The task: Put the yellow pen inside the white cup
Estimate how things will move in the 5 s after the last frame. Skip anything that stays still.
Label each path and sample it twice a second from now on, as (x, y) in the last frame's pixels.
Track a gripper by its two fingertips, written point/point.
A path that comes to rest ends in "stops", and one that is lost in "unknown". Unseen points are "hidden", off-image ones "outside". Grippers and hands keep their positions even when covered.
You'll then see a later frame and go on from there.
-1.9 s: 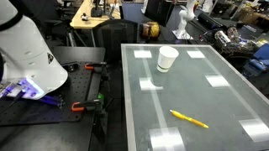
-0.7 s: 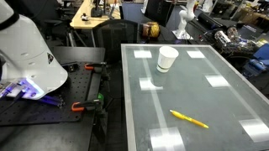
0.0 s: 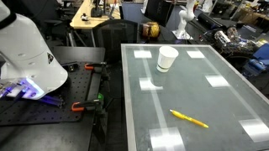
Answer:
gripper: outside outside (220, 43)/(204, 27) (208, 70)/(197, 51) (205, 73)/(194, 54) (203, 75)/(193, 55) (194, 84)/(187, 65) (190, 91)/(184, 72) (186, 100)/(183, 82) (185, 116)/(184, 95) (188, 120)/(188, 100)

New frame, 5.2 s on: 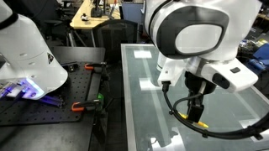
yellow pen: (189, 119) (189, 119) (189, 119) (189, 119) (190, 119) (196, 110) (205, 96) (203, 76) (197, 55) (191, 43) (185, 32)
gripper: (190, 121)/(190, 101) (192, 122)/(193, 102) (190, 124)/(192, 104) (188, 124)/(190, 112) (189, 121)/(189, 118) (197, 115)/(197, 113) (206, 97)/(205, 95) (205, 76)/(204, 74) (199, 55)/(197, 54) (192, 40)/(191, 39) (187, 32)/(185, 32)

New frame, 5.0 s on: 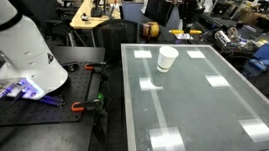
yellow pen: (185, 32) (183, 30) (185, 24) (187, 17) (189, 11) (188, 8) (188, 5) (186, 4) (182, 6) (178, 8) (176, 12)
gripper: (187, 32)/(185, 32) (184, 30)/(183, 29) (189, 26)/(188, 25) (187, 19)/(185, 18) (192, 12)/(191, 11) (194, 17)/(192, 16) (192, 13)/(190, 11) (188, 2)/(186, 1) (180, 6)/(178, 4) (178, 8)/(176, 7) (178, 10)/(177, 9)

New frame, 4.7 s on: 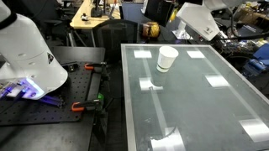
yellow pen: (177, 9) (176, 14) (176, 20) (176, 25) (176, 31) (177, 35) (178, 39) (177, 47) (167, 54) stops
gripper: (178, 9)/(176, 7) (179, 13)/(177, 12) (177, 21)/(175, 20) (176, 27)/(174, 26) (176, 34)/(174, 33) (175, 37)/(173, 37) (178, 41)/(171, 38) (184, 44)/(168, 37) (184, 44)/(168, 37) (186, 34)/(168, 29) (185, 18)/(166, 15)

